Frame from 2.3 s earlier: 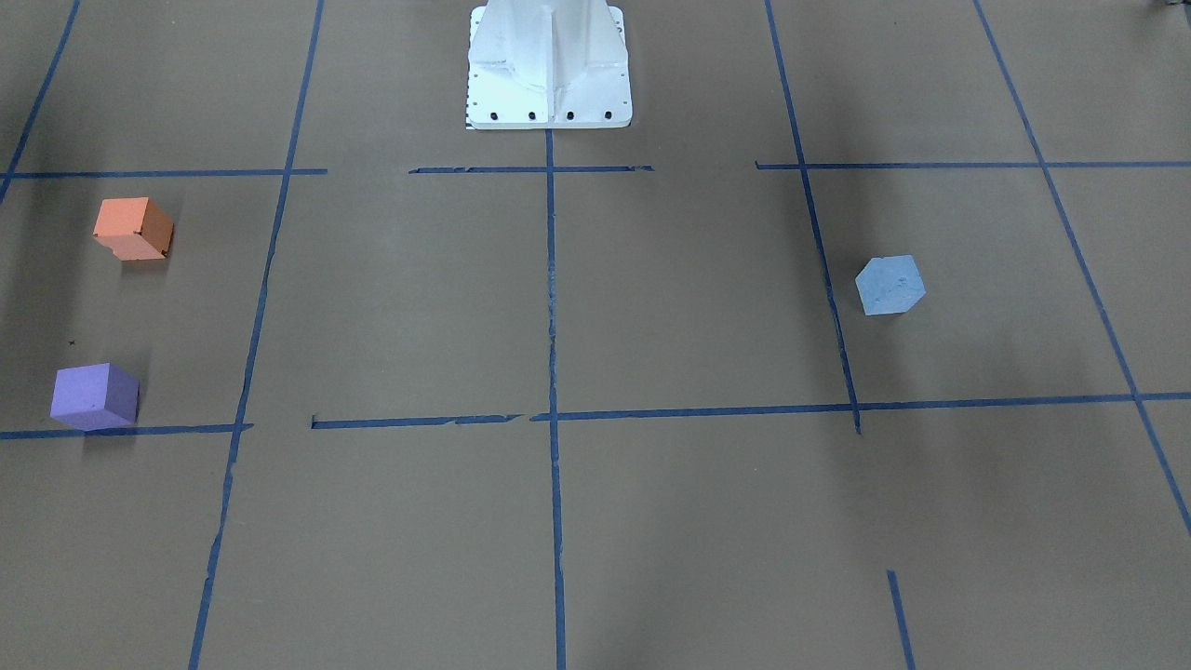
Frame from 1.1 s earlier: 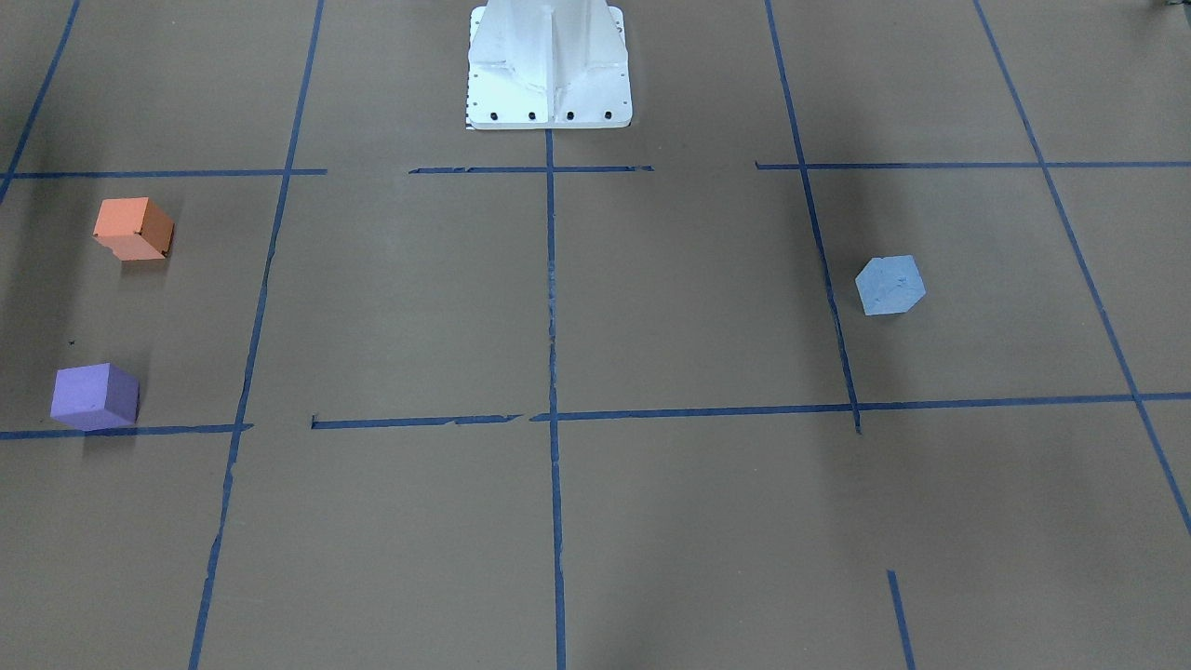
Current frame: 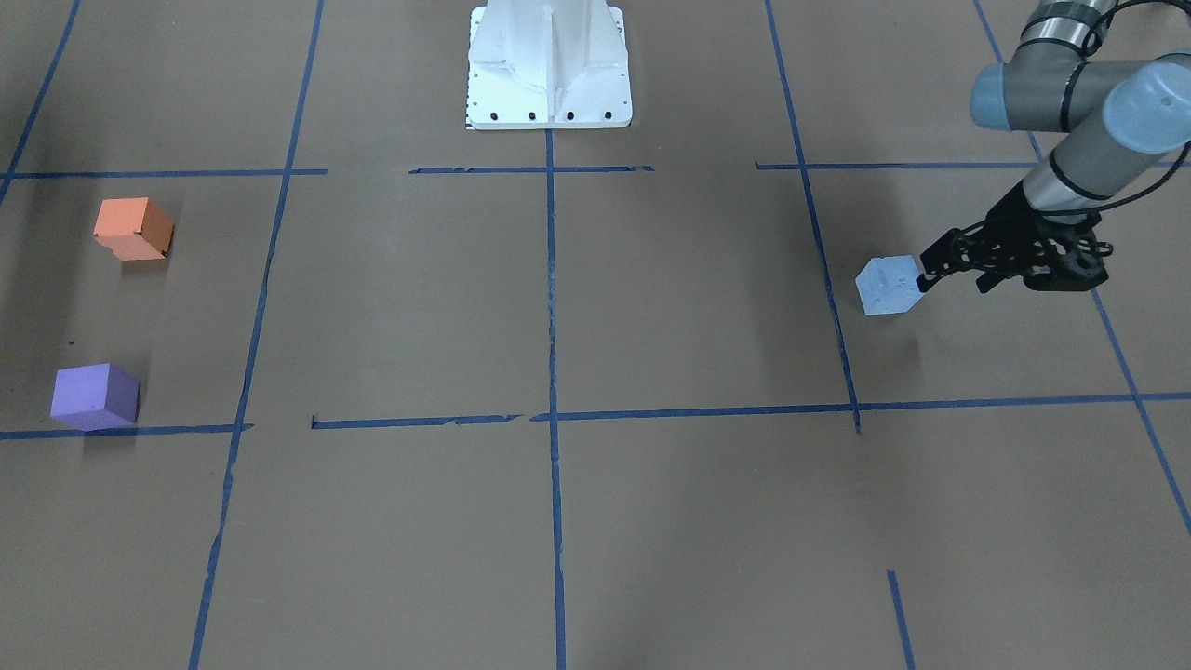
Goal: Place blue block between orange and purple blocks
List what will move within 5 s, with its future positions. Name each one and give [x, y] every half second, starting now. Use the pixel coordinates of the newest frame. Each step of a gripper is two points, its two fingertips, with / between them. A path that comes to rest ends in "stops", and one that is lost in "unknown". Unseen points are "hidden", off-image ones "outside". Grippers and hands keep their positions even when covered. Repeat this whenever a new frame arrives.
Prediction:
light blue block: [890, 285] [890, 285] [867, 284] [828, 282] [749, 286] [639, 295] [560, 301] stops
robot's left gripper: [978, 289]/[922, 287] [924, 284]/[869, 284] [906, 288]/[853, 291] [883, 286]/[847, 289] [742, 278]/[701, 280] [610, 299]/[571, 298] [587, 303]/[532, 303] [690, 305]/[618, 303] [947, 329]/[866, 315] outside/[1185, 264] outside
robot's right gripper: outside outside outside outside outside outside outside outside outside [249, 262]/[167, 274] [463, 249]/[389, 253]

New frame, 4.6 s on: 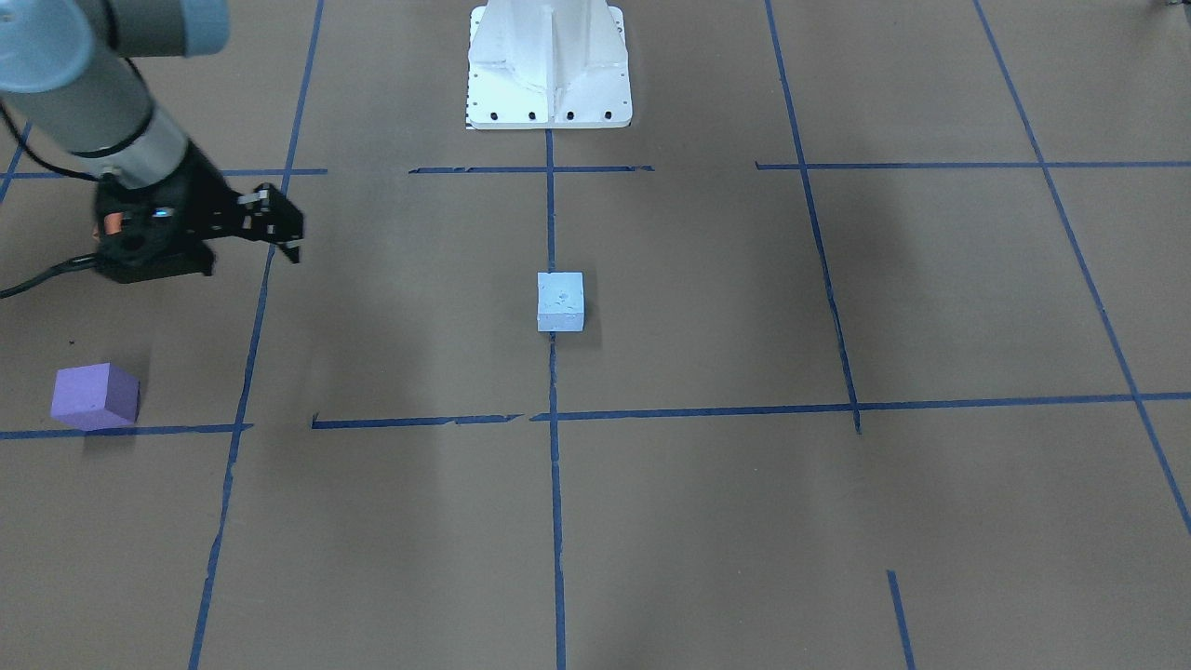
light blue block: [560, 301] [560, 301] [560, 301] [558, 302] [544, 306] [529, 310] [479, 311] [337, 305] [195, 299] [114, 297] [115, 298]
robot's right gripper: [291, 260]/[211, 271] [483, 252]/[410, 255] [577, 273]/[507, 271] [595, 303]/[527, 300] [582, 315]/[518, 311] [573, 318]/[530, 315] [501, 333]/[457, 330] [297, 313]/[250, 314] [161, 293]/[116, 296] [142, 301]/[84, 305] [101, 292]/[30, 297]

